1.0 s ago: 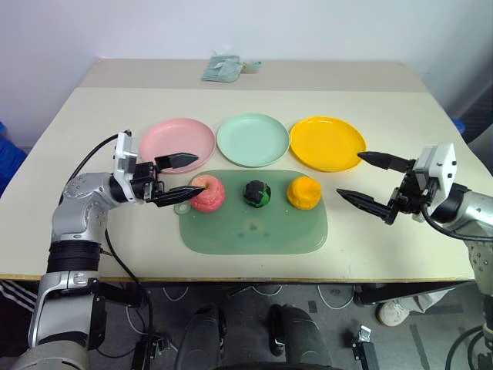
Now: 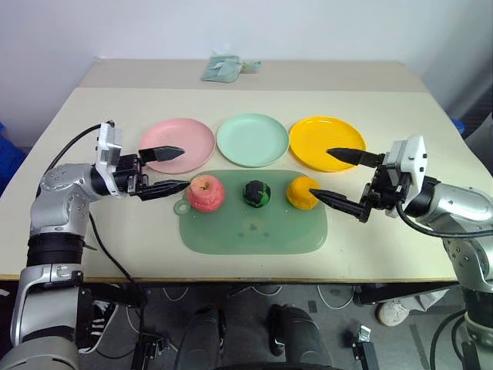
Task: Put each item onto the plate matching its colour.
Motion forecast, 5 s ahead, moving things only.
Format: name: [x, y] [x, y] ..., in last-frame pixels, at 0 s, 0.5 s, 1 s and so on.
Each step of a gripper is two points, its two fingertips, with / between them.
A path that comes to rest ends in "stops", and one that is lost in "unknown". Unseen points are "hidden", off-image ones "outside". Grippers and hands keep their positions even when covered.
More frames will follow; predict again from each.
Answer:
red apple: [206, 193] [206, 193] [206, 193] [209, 193] [199, 176] [187, 155] [186, 139] stops
left gripper: [186, 150]/[191, 183] [194, 157]/[200, 187] [206, 166]/[210, 198] [213, 173]/[218, 202] [197, 155]/[210, 179] [179, 134]/[200, 152] [173, 122]/[197, 139] [196, 124]/[209, 153] [251, 164]/[256, 197] [260, 175]/[263, 205] [262, 180]/[265, 203]
right gripper: [326, 150]/[309, 190] [307, 170]/[300, 220] [311, 163]/[300, 210] [314, 161]/[303, 204] [312, 149]/[296, 190] [309, 135]/[289, 172] [308, 128]/[285, 164] [310, 133]/[290, 170] [313, 156]/[297, 193] stops

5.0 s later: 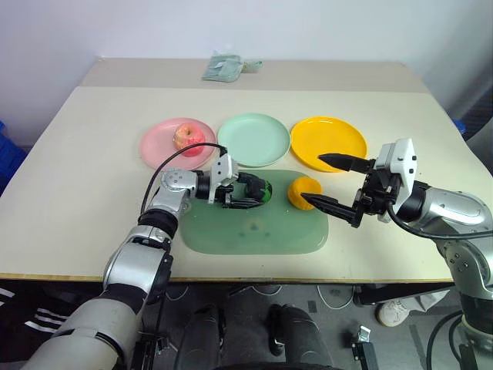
green and black toy watermelon: [259, 191] [258, 187] [248, 126] [244, 130] [244, 137] [245, 145] [245, 152] [243, 152] [241, 152] stops
yellow-orange toy fruit: [303, 193] [303, 193] [303, 193] [303, 193] [303, 193] [303, 193] [303, 193] [310, 172] [317, 151] [320, 140] [318, 144]
left gripper: [262, 180]/[265, 203] [261, 176]/[264, 198] [245, 116]/[259, 134] [238, 121]/[255, 136] [228, 134]/[241, 155] [218, 150]/[224, 178] [207, 164]/[208, 198] [207, 156]/[213, 188] [208, 149]/[217, 178] [208, 143]/[221, 170] [207, 149]/[218, 179]
right gripper: [317, 156]/[300, 193] [318, 155]/[300, 192] [331, 128]/[306, 160] [334, 114]/[304, 142] [324, 127]/[297, 154] [315, 143]/[292, 170] [308, 162]/[287, 187] [317, 148]/[295, 168] [326, 134]/[303, 150] [330, 128]/[307, 141] [331, 135]/[306, 160]

